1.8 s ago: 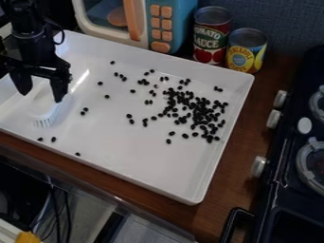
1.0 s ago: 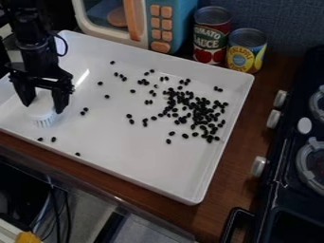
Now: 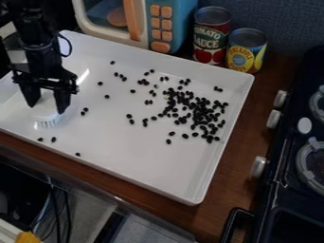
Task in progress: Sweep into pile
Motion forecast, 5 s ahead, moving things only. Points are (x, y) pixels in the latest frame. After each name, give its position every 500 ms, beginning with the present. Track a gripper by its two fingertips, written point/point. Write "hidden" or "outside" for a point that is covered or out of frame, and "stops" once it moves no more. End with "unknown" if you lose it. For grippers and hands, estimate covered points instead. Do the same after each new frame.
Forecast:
white scrub brush: (48, 106) (73, 111) (103, 115) (124, 112) (144, 110) (124, 80) (105, 61) (87, 60) (87, 72) (93, 76) (106, 78)
white plastic tray: (123, 111) (131, 112) (133, 113) (133, 113) (133, 113) (133, 113) (133, 113) (133, 113) (133, 113) (133, 113) (137, 114)
black beans: (184, 108) (194, 109) (196, 109) (197, 109) (197, 109) (197, 110) (197, 110) (197, 110) (197, 110) (197, 110) (202, 111)
black robot gripper: (32, 107)/(61, 114) (56, 112)/(86, 118) (88, 115)/(118, 120) (108, 113)/(139, 117) (128, 111)/(159, 114) (108, 83)/(140, 86) (90, 63)/(119, 68) (71, 61)/(99, 68) (72, 71)/(99, 78) (79, 75)/(106, 84) (92, 77)/(118, 87)

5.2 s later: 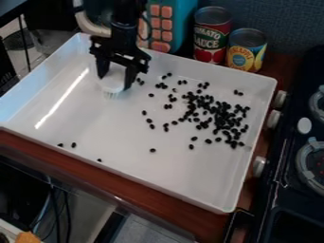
white scrub brush: (115, 80) (136, 87) (156, 94) (182, 102) (197, 109) (170, 95) (115, 71) (67, 90) (51, 110) (55, 119) (62, 128)
black beans: (207, 112) (209, 113) (212, 115) (218, 117) (222, 119) stops
black robot gripper: (101, 78)/(126, 89) (122, 85)/(148, 96) (143, 92)/(170, 103) (168, 99)/(195, 114) (183, 106)/(210, 122) (155, 91)/(185, 107) (100, 70)/(131, 82) (52, 88)/(83, 101) (34, 109)/(67, 120) (38, 118)/(70, 127) (45, 127)/(78, 134)

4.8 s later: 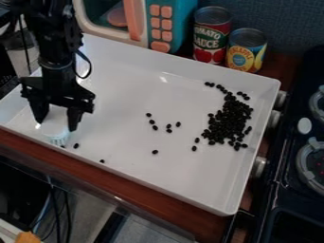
white scrub brush: (57, 125) (71, 132) (86, 135) (120, 135) (161, 139) (182, 134) (191, 126) (197, 122) (200, 121) (170, 106) (123, 86)
black robot gripper: (39, 123)/(72, 131) (54, 132)/(87, 139) (69, 134)/(103, 140) (103, 135)/(136, 139) (143, 141)/(178, 143) (165, 137)/(200, 137) (174, 130)/(209, 129) (181, 126)/(215, 124) (184, 125)/(218, 123) (153, 110)/(187, 108) (106, 90)/(138, 89)

